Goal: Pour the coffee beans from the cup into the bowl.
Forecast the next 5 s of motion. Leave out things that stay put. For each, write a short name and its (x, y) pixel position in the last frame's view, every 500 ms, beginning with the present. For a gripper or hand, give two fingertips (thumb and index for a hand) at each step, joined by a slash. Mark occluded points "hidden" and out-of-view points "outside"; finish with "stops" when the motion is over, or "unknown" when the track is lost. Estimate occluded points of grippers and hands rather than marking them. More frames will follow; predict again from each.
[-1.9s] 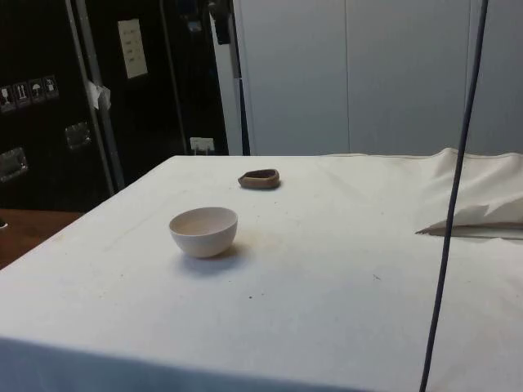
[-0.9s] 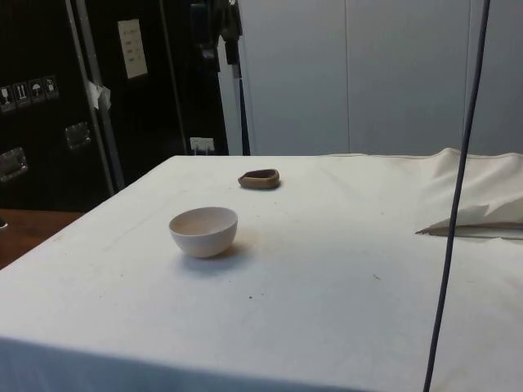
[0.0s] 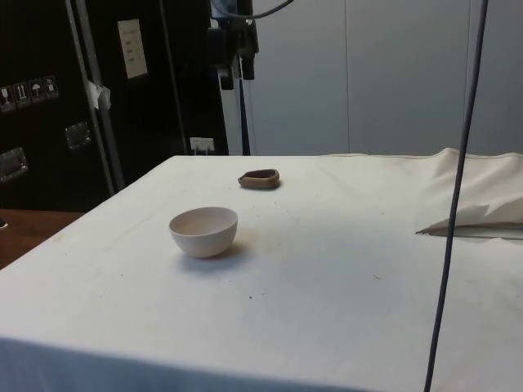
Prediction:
black robot gripper: (227, 89)/(248, 79) (229, 94)/(253, 83) (228, 100)/(255, 88) (229, 105)/(258, 92) (232, 114)/(263, 101) (235, 124)/(268, 110) (240, 132)/(275, 119) (244, 140)/(280, 126) (245, 148)/(283, 135) (249, 150)/(288, 136) (252, 151)/(291, 139)

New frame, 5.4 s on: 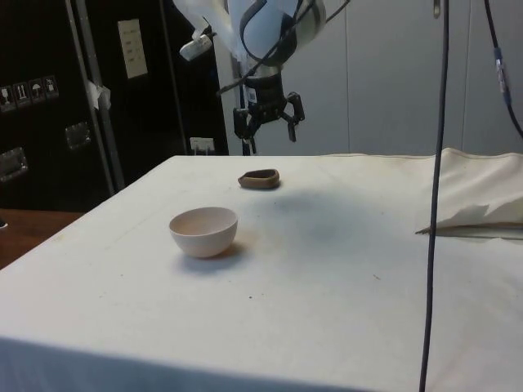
black robot gripper: (254, 153)/(293, 141) (255, 156)/(295, 146) (255, 161)/(297, 151) (253, 164)/(295, 157) (249, 166)/(291, 162) (250, 165)/(292, 163) (256, 163)/(297, 161) (259, 163)/(300, 164) (263, 164)/(303, 166) (265, 168)/(306, 169) (266, 171)/(307, 171)

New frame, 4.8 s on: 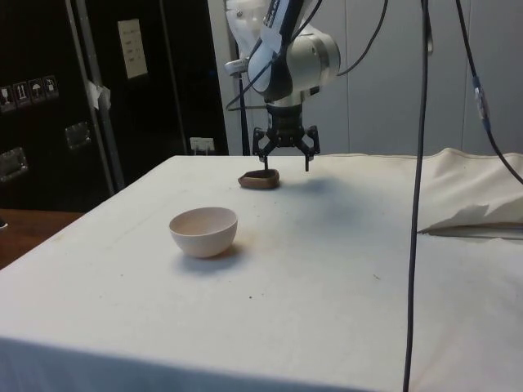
brown wooden cup: (259, 179) (259, 179) (259, 179) (259, 179) (259, 179) (259, 179) (259, 178) (258, 171) (257, 165) (255, 161) (252, 160)
black robot gripper: (266, 171)/(307, 171) (266, 171)/(307, 171) (268, 172)/(310, 171) (266, 172)/(307, 172) (265, 173)/(307, 173) (263, 174)/(304, 174) (265, 174)/(301, 175) (268, 169)/(293, 170) (271, 164)/(284, 165) (272, 161)/(278, 162) (268, 161)/(275, 162)

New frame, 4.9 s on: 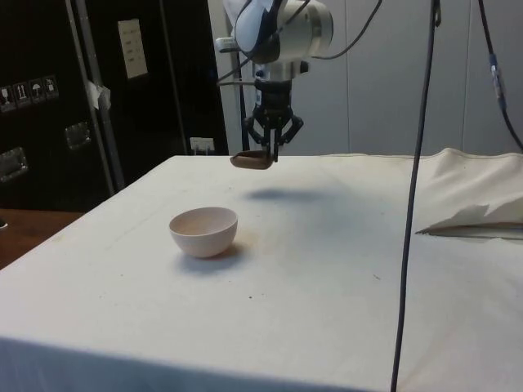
brown wooden cup: (253, 160) (248, 160) (240, 154) (235, 146) (234, 142) (235, 141) (234, 144) (232, 149) (231, 154) (229, 158) (225, 159)
black robot gripper: (269, 161)/(275, 162) (265, 160)/(271, 161) (258, 155)/(266, 155) (253, 146)/(261, 145) (252, 141)/(258, 140) (252, 139)/(258, 137) (251, 141)/(256, 139) (248, 145)/(252, 143) (244, 149)/(249, 146) (241, 152)/(246, 150) (236, 153)/(241, 150)

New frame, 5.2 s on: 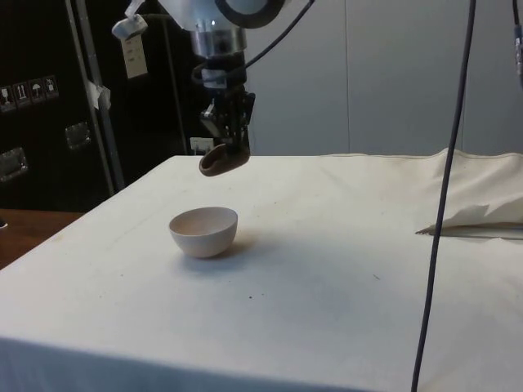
brown wooden cup: (224, 160) (219, 160) (215, 160) (216, 161) (219, 160) (219, 160) (215, 161) (213, 161) (213, 160) (211, 160) (208, 159)
black robot gripper: (235, 153)/(239, 150) (228, 153)/(233, 150) (223, 153)/(228, 149) (223, 153)/(228, 149) (227, 152)/(231, 148) (226, 152)/(230, 148) (222, 153)/(226, 148) (219, 151)/(223, 147) (216, 150)/(220, 145) (213, 149)/(217, 144) (210, 148)/(214, 143)

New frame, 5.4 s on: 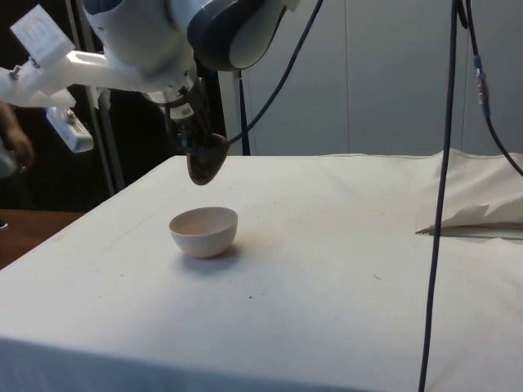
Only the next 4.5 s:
brown wooden cup: (207, 158) (203, 160) (202, 162) (205, 158) (203, 155) (201, 156) (197, 158) (197, 152) (197, 147) (195, 147)
black robot gripper: (208, 148)/(212, 143) (203, 150)/(208, 145) (200, 152)/(204, 147) (203, 149)/(207, 145) (199, 148)/(203, 143) (198, 149)/(201, 144) (196, 150)/(198, 145) (196, 145)/(198, 140) stops
human hand on the left: outside (52, 131)/(54, 142) (20, 136)/(17, 147) outside outside outside outside outside outside outside
human hand on the right: (20, 162)/(27, 168) (95, 139)/(102, 145) outside (35, 155)/(43, 161) (30, 153)/(37, 158) (29, 152)/(35, 159) (28, 152)/(35, 158) (27, 152)/(33, 159) stops

